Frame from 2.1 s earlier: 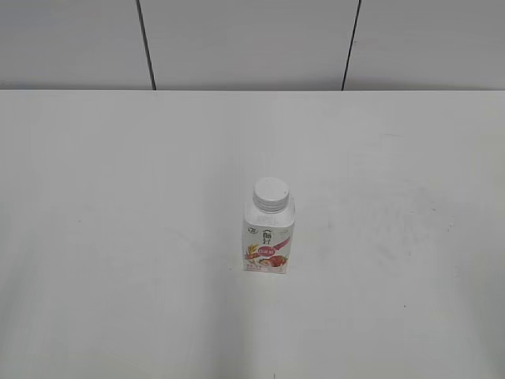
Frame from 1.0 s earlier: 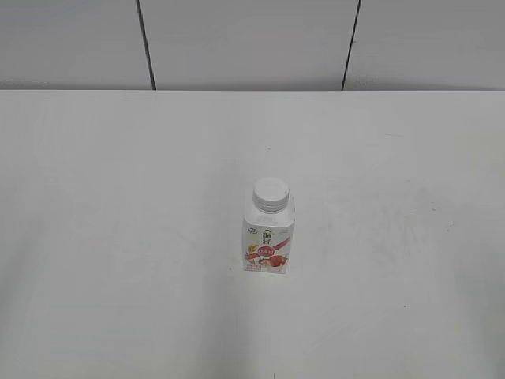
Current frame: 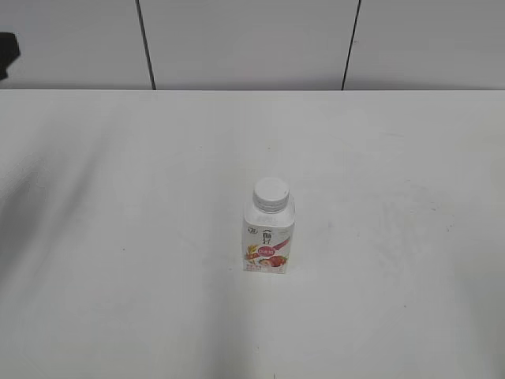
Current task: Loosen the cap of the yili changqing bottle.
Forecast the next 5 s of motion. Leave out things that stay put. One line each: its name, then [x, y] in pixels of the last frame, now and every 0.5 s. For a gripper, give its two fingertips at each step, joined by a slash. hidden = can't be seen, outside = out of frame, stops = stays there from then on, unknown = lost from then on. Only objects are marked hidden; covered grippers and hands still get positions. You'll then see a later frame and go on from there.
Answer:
robot's left gripper: outside/[5, 46] [52, 81]/[89, 91] [102, 140]/[118, 164] [157, 190]/[155, 224] [213, 215]/[209, 251] [243, 228]/[240, 264] [266, 229]/[264, 264] [281, 239]/[280, 274] [282, 239]/[281, 267] stops

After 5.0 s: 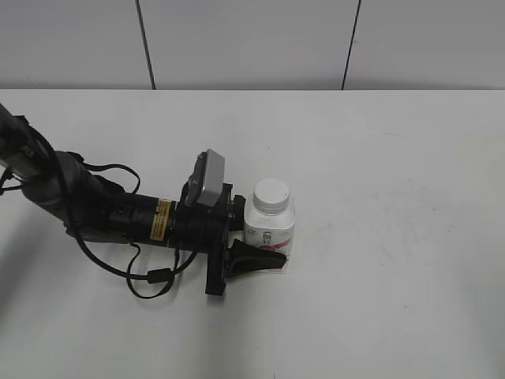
robot's right gripper: outside outside outside outside [503, 110]/outside [441, 133]/[488, 145] [300, 129]/[345, 136] [261, 171]/[305, 177] [247, 196]/[292, 200] [248, 198]/[290, 202] [248, 198]/[286, 202]

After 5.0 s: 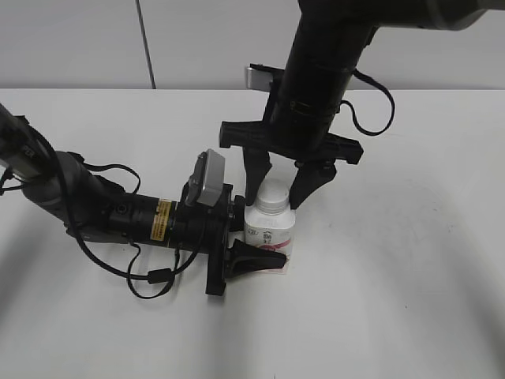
white bottle cap: [271, 194] [271, 195] [270, 196] [270, 197] [268, 191] [265, 184] [265, 174] [274, 148] [305, 148] [354, 168] [403, 189]
robot's right gripper: [248, 198]/[286, 202] [251, 199]/[284, 201] [261, 209]/[280, 195] [275, 214]/[269, 190] [275, 211]/[255, 189] [274, 208]/[253, 186] [276, 190]/[259, 168] [273, 159]/[268, 136] [307, 131]/[317, 117] [364, 148]/[384, 144] [385, 198]/[409, 195]

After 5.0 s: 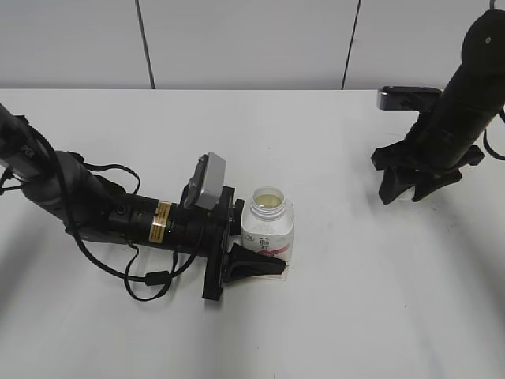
white bottle cap: [403, 189] [414, 193] [424, 197] [435, 200] [434, 205] [429, 213] stops
robot's left gripper: [282, 247]/[281, 271] [282, 247]/[281, 271] [282, 247]/[281, 271] [282, 247]/[281, 271] [282, 246]/[281, 271] [282, 246]/[281, 271] [283, 244]/[281, 274] [284, 234]/[281, 273] [287, 217]/[281, 258] [291, 176]/[283, 220] [255, 121]/[269, 150]
robot's right gripper: [385, 198]/[409, 195] [421, 209]/[448, 209] [419, 208]/[446, 209] [419, 207]/[445, 208] [417, 212]/[444, 213] [411, 211]/[450, 213] [411, 182]/[451, 183] [413, 181]/[453, 183] [417, 159]/[458, 162] [418, 161]/[460, 164] [427, 157]/[470, 160]

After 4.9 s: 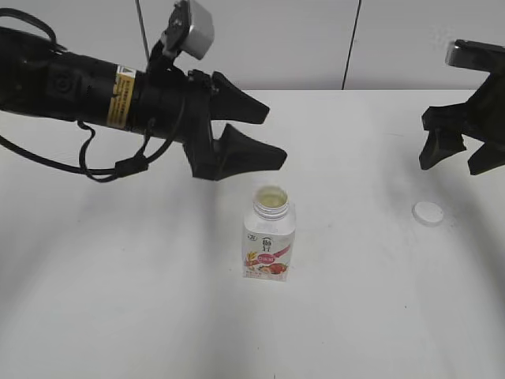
robot's left gripper: [267, 132]/[276, 164] [122, 64]/[159, 86] [68, 94]/[113, 104] [28, 102]/[77, 103] outside/[36, 131] outside outside outside stops
robot's right gripper: [424, 164]/[467, 167] [440, 120]/[486, 125] [454, 106]/[502, 112] [462, 112]/outside [472, 99]/outside outside outside outside stops

